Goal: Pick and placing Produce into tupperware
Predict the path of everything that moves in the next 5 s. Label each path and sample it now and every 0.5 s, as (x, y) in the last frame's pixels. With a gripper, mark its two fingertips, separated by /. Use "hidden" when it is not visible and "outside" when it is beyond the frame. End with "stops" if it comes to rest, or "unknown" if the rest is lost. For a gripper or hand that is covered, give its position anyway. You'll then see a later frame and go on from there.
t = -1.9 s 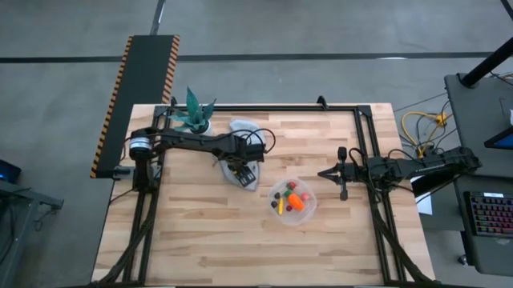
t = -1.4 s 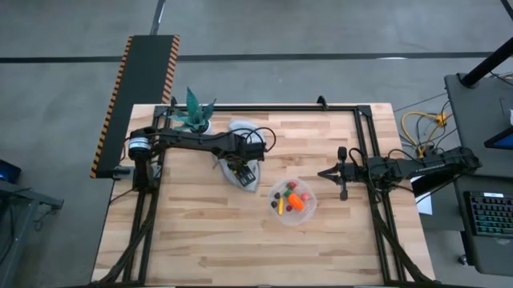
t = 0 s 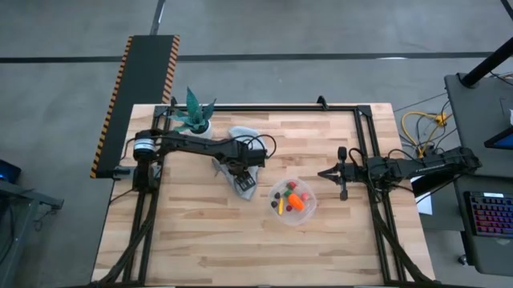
robot's left gripper: (238, 170)/(242, 176) (240, 168)/(247, 177) (240, 170)/(246, 180) (240, 172)/(247, 181) (240, 170)/(247, 180) (239, 171)/(246, 180) (242, 173)/(246, 179) (242, 177)/(246, 183) (244, 177)/(248, 183) (248, 179)/(251, 187) (246, 179)/(250, 188)

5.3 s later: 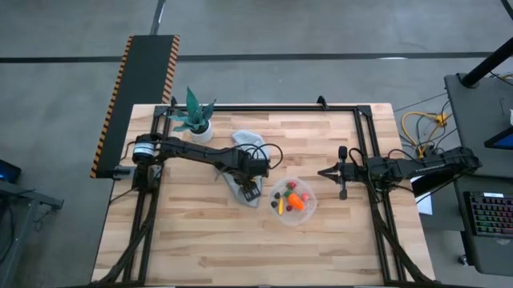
robot's left gripper: (247, 179)/(250, 186) (250, 179)/(252, 183) (250, 182)/(252, 185) (248, 178)/(252, 188) (246, 178)/(251, 187) (246, 180)/(252, 189) (249, 178)/(254, 186) (249, 179)/(253, 187) (251, 180)/(253, 184) (257, 180)/(257, 180) (254, 153)/(255, 154)

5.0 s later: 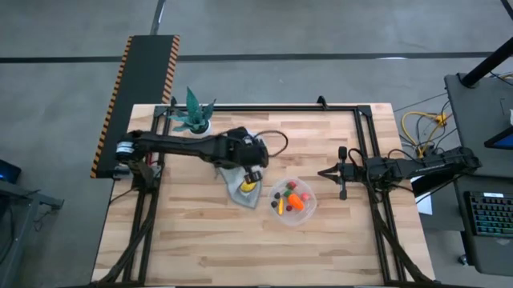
green toy vegetable: hidden (236, 158) (236, 158) (236, 158) (236, 158) (236, 158) (238, 158) (243, 157) hidden (285, 179) (288, 185)
robot's left gripper: (254, 153)/(255, 154) (247, 138)/(253, 152) (232, 138)/(243, 150) (232, 150)/(242, 161) (234, 155)/(243, 167) (233, 153)/(242, 165) (235, 156)/(241, 164) (233, 154)/(239, 161) (256, 156)/(261, 164) (278, 170)/(282, 180) (284, 182)/(287, 192)

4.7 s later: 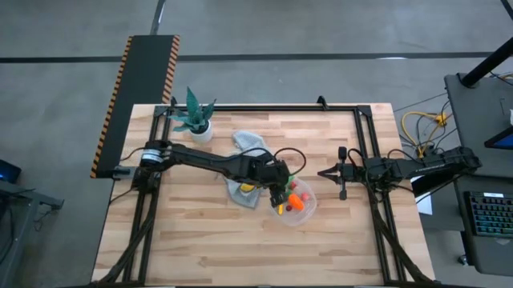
green toy vegetable: (285, 179) (291, 190) (288, 194) (286, 198) stops
robot's left gripper: (280, 176)/(284, 185) (287, 186)/(290, 196) (284, 191)/(287, 201) (284, 191)/(287, 205) (285, 185)/(288, 201) (264, 155)/(271, 174) (214, 148)/(224, 164) (206, 143)/(216, 159) stops
robot's right gripper: (317, 173)/(317, 173) (317, 174)/(317, 174) (317, 174)/(317, 174) (317, 174)/(317, 174) (317, 174)/(317, 174) (317, 173)/(317, 173) (318, 162)/(318, 159) (291, 134)/(296, 125) (259, 140)/(262, 132) (247, 151)/(249, 143) (248, 160)/(250, 151)

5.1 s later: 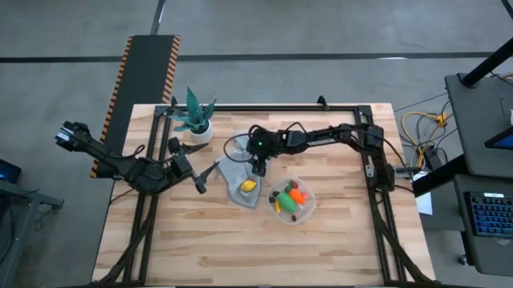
grey cloth: (244, 168) (244, 167) (244, 166) (244, 165) (244, 164) (247, 162) (245, 160) (245, 158) (244, 154) (250, 152) (256, 149)
yellow lemon: (248, 186) (248, 184) (249, 183) (250, 182) (251, 182) (254, 178) (252, 178) (252, 175) (250, 171) (250, 180) (251, 190)
robot's right gripper: (248, 162)/(250, 153) (244, 172)/(245, 163) (245, 175)/(247, 166) (248, 169)/(248, 167) (248, 167)/(248, 166) (251, 163)/(251, 163) (246, 161)/(246, 161) (247, 157)/(247, 157) (247, 152)/(247, 152) (250, 148)/(250, 148) (261, 141)/(261, 141)

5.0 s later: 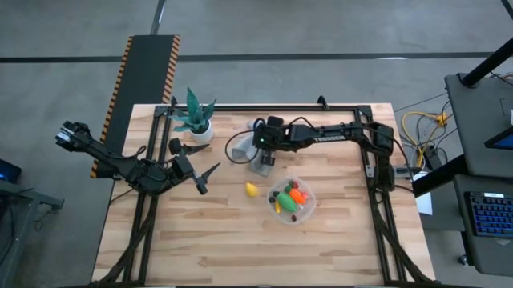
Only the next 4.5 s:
grey cloth: (256, 149) (271, 140) (275, 138) stops
yellow lemon: (251, 190) (239, 183) (248, 177) (247, 181) (242, 188) (237, 182) (243, 178) (244, 184) (244, 190) (240, 195)
robot's right gripper: (261, 141)/(261, 141) (281, 134)/(281, 134) (277, 135)/(279, 131) (262, 154)/(262, 142) (255, 187)/(250, 175) (246, 193)/(241, 180) (243, 191)/(238, 178) (244, 186)/(239, 174) (246, 189)/(242, 177) (244, 194)/(240, 182)

